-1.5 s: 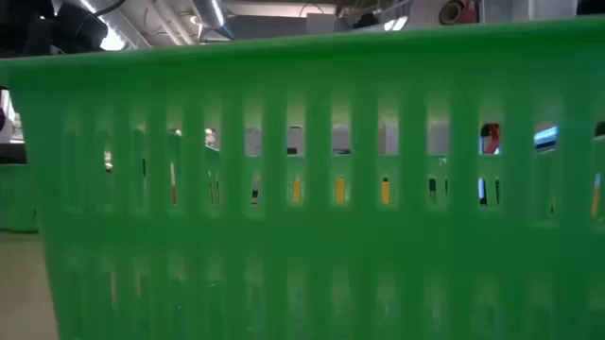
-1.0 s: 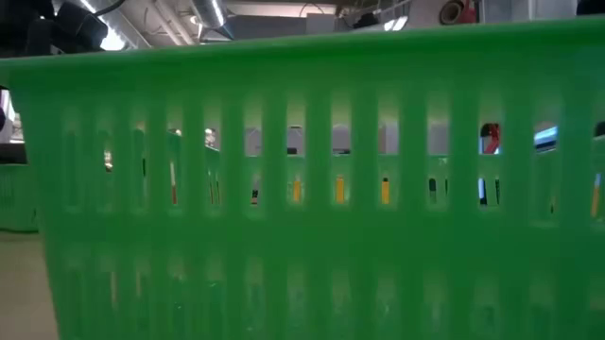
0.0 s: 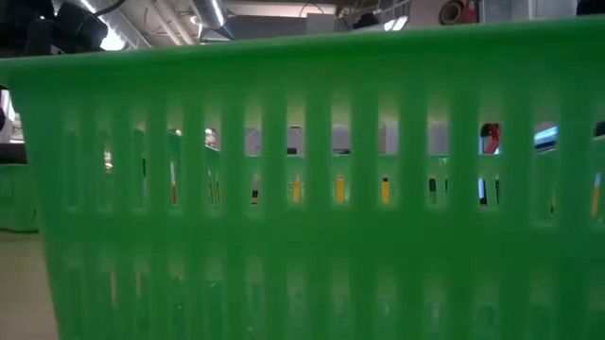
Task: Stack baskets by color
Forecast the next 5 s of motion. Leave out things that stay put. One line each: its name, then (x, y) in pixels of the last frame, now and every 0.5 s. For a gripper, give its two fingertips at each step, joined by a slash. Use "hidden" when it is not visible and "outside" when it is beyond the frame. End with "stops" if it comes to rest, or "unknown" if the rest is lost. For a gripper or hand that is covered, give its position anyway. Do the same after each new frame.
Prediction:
yellow slotted basket: (594, 200) (594, 200) (594, 200) (594, 200) (594, 200) (594, 200) (594, 200) (594, 200) (594, 200) (590, 193) (488, 146)
robot's left gripper: (160, 80)/(160, 80) (160, 80)/(160, 80) (160, 80)/(160, 80) (161, 55)/(161, 55) (168, 58)/(168, 58) (182, 47)/(182, 47) (193, 28)/(193, 28) (193, 22)/(193, 22) stops
robot's right gripper: (521, 52)/(520, 53) (510, 58)/(509, 59) (488, 29)/(488, 29) (478, 12)/(478, 13) (518, 16)/(520, 28) (527, 47)/(540, 60) (558, 85)/(573, 91) (584, 157)/(597, 162) (600, 201)/outside (569, 208)/(570, 208) (421, 102)/(421, 102)

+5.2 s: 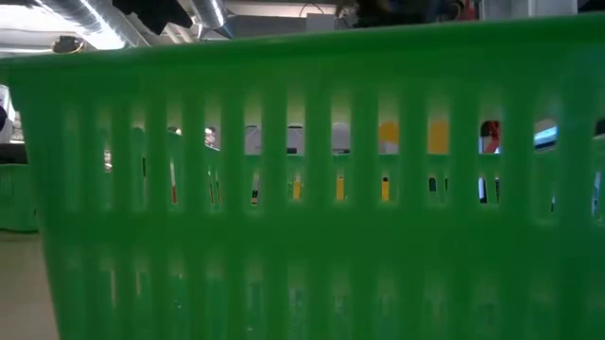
yellow slotted basket: (343, 198) (343, 198) (351, 198) (364, 198) (369, 198) (377, 198) (384, 198) stops
yellow slotted basket: (427, 121) (371, 133) (358, 147) (374, 163) (378, 164) (383, 157) (387, 162) (384, 194) stops
robot's left gripper: (193, 21)/(193, 21) (193, 22)/(193, 22) (193, 22)/(193, 22) (193, 22)/(193, 22) (193, 22)/(193, 22) (193, 22)/(193, 22) (193, 22)/(193, 22) (193, 22)/(193, 22) (192, 19)/(192, 19) (166, 40)/(166, 40) outside
robot's right gripper: (369, 88)/(369, 88) (298, 103)/(298, 103) (318, 138)/(318, 138) (324, 144)/(327, 146) (325, 145)/(326, 146) (339, 122)/(339, 122) (360, 142)/(360, 142) (353, 153)/(359, 154) (327, 88)/(331, 94) outside outside

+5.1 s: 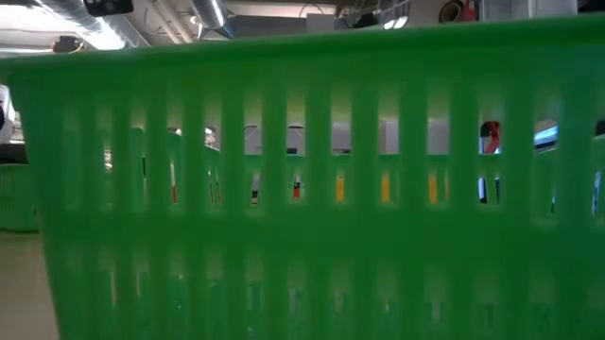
yellow slotted basket: hidden hidden hidden hidden hidden hidden hidden hidden (147, 24) (220, 56) (310, 97)
robot's left gripper: outside (34, 22)/(32, 5) outside outside outside outside outside outside outside outside (405, 38)/(405, 38)

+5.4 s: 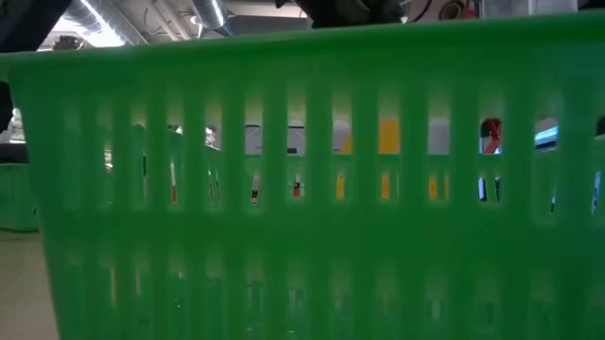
yellow slotted basket: (384, 198) (349, 199) (322, 199) (315, 199) (302, 200) (293, 201) stops
yellow slotted basket: (384, 194) (349, 194) (322, 195) (315, 195) (302, 195) (293, 196) stops
yellow slotted basket: (382, 130) (354, 133) (325, 132) (313, 131) (315, 144) (314, 151) (310, 150) (301, 146) (289, 141) (294, 159) (290, 187)
robot's left gripper: (415, 83)/(415, 83) (383, 112)/(383, 112) (373, 96)/(373, 96) (349, 108)/(349, 108) (356, 139)/(356, 139) (362, 148)/(366, 146) (364, 146)/(364, 146) (350, 118)/(350, 118) (333, 112)/(333, 112) (336, 128)/(340, 127) (333, 128)/(338, 126)

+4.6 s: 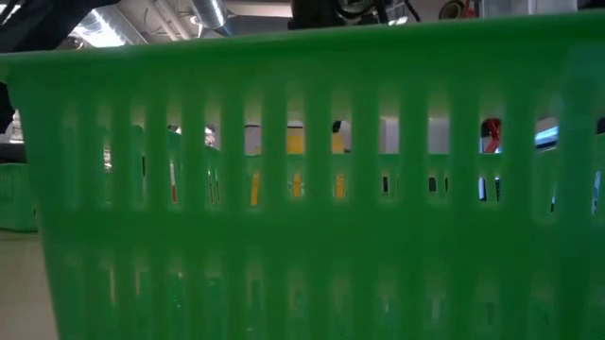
green slotted basket: (336, 203) (336, 203) (336, 203) (336, 203) (336, 203) (336, 203) (336, 203) (336, 203) (333, 201) (360, 206) (403, 143)
yellow slotted basket: (295, 162) (288, 194) stops
robot's left gripper: (333, 131)/(338, 130) (329, 108)/(334, 106) outside outside outside outside outside outside outside outside outside
robot's right gripper: outside outside outside outside outside (417, 16)/(412, 39) (374, 96)/(372, 113) (369, 128)/(367, 143) (358, 176)/(356, 186) (322, 201)/(322, 202) (376, 118)/(376, 119)

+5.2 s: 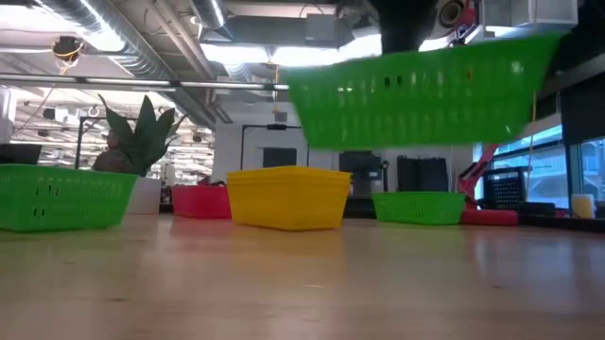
green slotted basket: (418, 97) (403, 89) (417, 133) (416, 151) (408, 159) (404, 165) (407, 169) (410, 180) (411, 196) (410, 204) (410, 204)
robot's right gripper: (393, 83)/(393, 83) (400, 62)/(400, 62) (426, 113)/(426, 113) (421, 140)/(421, 140) (411, 131)/(411, 131) (403, 146)/(403, 146) (408, 154)/(408, 154) (408, 155)/(410, 153) (416, 156)/(419, 153) (417, 91)/(414, 106) outside

